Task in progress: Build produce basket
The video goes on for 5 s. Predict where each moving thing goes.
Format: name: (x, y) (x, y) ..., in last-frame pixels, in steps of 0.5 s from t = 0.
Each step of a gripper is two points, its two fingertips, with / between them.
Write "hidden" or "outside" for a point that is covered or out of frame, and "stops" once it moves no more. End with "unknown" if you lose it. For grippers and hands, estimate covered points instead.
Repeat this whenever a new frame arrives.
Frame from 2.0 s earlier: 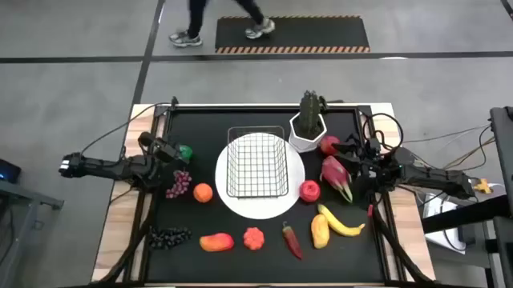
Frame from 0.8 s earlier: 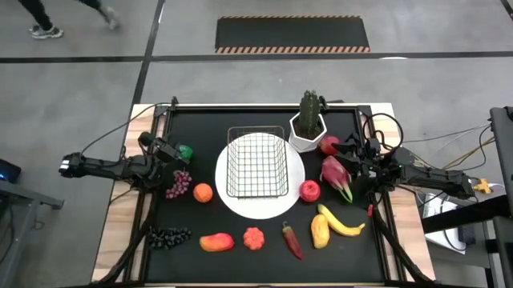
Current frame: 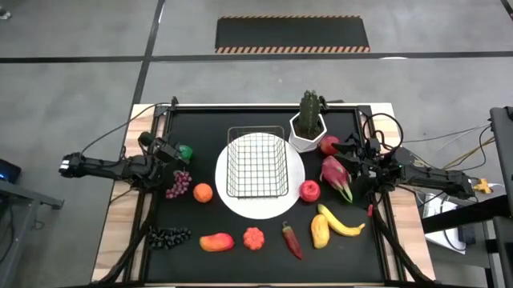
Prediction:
left gripper: (187, 166)/(188, 163) (187, 166)/(188, 163) (187, 166)/(188, 163) (187, 166)/(188, 163) (188, 166)/(190, 163) (188, 165)/(190, 162) (184, 162)/(185, 159) (181, 162)/(184, 158) (184, 168)/(190, 145) (185, 171)/(191, 147) (185, 175)/(191, 152)
right gripper: (333, 155)/(332, 145) (333, 155)/(332, 145) (333, 155)/(332, 145) (333, 155)/(332, 145) (333, 155)/(332, 145) (335, 150)/(333, 139) (341, 140)/(342, 127) (339, 144)/(340, 130) (341, 147)/(341, 132) (338, 157)/(337, 140) (334, 168)/(332, 151)

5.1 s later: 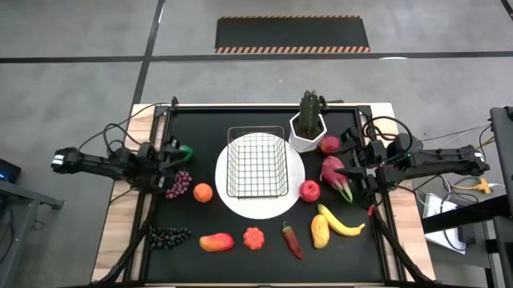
left gripper: (185, 175)/(191, 154) (206, 164)/(208, 156) (218, 167)/(219, 159) stops
right gripper: (333, 170)/(331, 153) (318, 179)/(312, 162) (309, 198)/(296, 179) (310, 218)/(290, 198) (301, 234)/(284, 216) (287, 246)/(276, 227) (272, 249)/(265, 228) (265, 251)/(259, 227) (258, 252)/(254, 226) stops

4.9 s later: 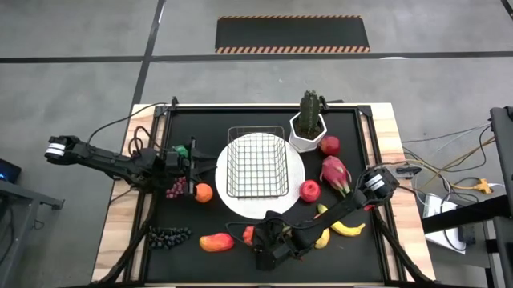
small red pumpkin: (252, 237) (252, 237) (252, 238) (249, 249) (249, 250) (249, 249) (249, 248) (249, 247) (250, 247) stops
left gripper: (217, 166)/(217, 158) (216, 166)/(216, 157) (216, 166)/(216, 157) (216, 166)/(216, 157) (216, 166)/(216, 157) (216, 166)/(216, 157) (216, 166)/(216, 157) (214, 164)/(213, 156) (210, 161)/(209, 152) (207, 162)/(208, 152) (206, 164)/(208, 155)
right gripper: (256, 250)/(251, 225) (256, 250)/(251, 225) (256, 249)/(252, 227) (257, 250)/(252, 235) (258, 251)/(253, 235) (257, 254)/(252, 235) (256, 257)/(251, 235) (255, 258)/(251, 236) (259, 258)/(254, 237) (264, 259)/(258, 238) (265, 260)/(259, 237)

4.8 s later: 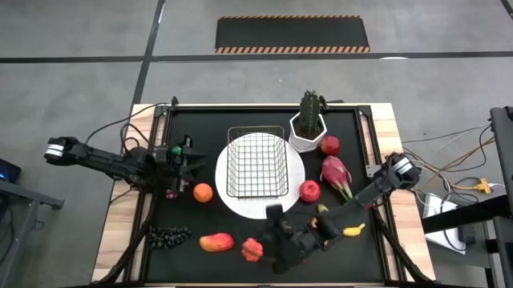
small red pumpkin: (252, 250) (252, 250) (252, 250) (253, 250) (254, 252) (256, 254) (258, 250) (259, 231) (254, 184) (251, 156) (252, 154)
right gripper: (265, 259)/(259, 238) (265, 261)/(259, 237) (264, 262)/(258, 237) (263, 263)/(258, 237) (261, 265)/(256, 239) (258, 266)/(255, 242) (261, 260)/(257, 239) (263, 241)/(259, 221) (257, 194)/(255, 174) (251, 165)/(252, 147) (251, 164)/(252, 145)

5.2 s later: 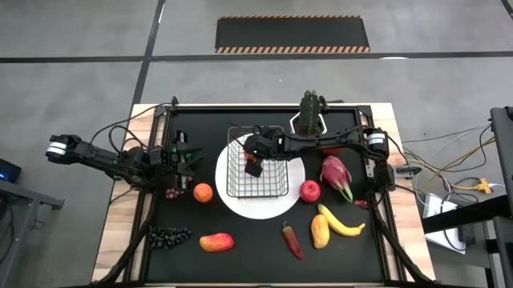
left gripper: (202, 157)/(203, 148) (202, 157)/(203, 147) (204, 157)/(204, 148) (214, 161)/(213, 153) (228, 167)/(228, 159) (234, 176)/(237, 169) (214, 197)/(226, 187) (209, 201)/(220, 186) (203, 204)/(213, 185) (201, 204)/(210, 184) (201, 200)/(209, 182)
right gripper: (251, 164)/(252, 146) (248, 166)/(251, 142) (248, 175)/(252, 149) (259, 184)/(261, 158) (274, 189)/(274, 163) (288, 193)/(286, 167) stops

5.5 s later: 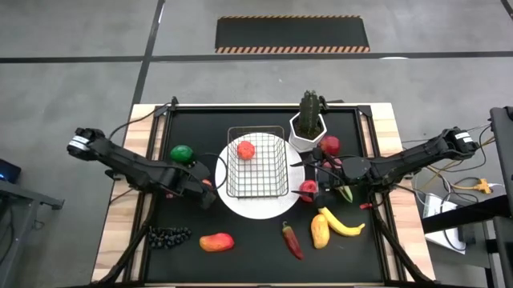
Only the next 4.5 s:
orange: (204, 188) (224, 175) (245, 162) (255, 157) (254, 158) (258, 160) stops
left gripper: (200, 197)/(208, 180) (221, 184)/(228, 167) (242, 171)/(248, 153) (252, 166)/(257, 148) (252, 167)/(258, 148) (246, 170)/(254, 147) (220, 169)/(225, 148) (199, 169)/(204, 148) (188, 168)/(193, 147) (183, 166)/(187, 145)

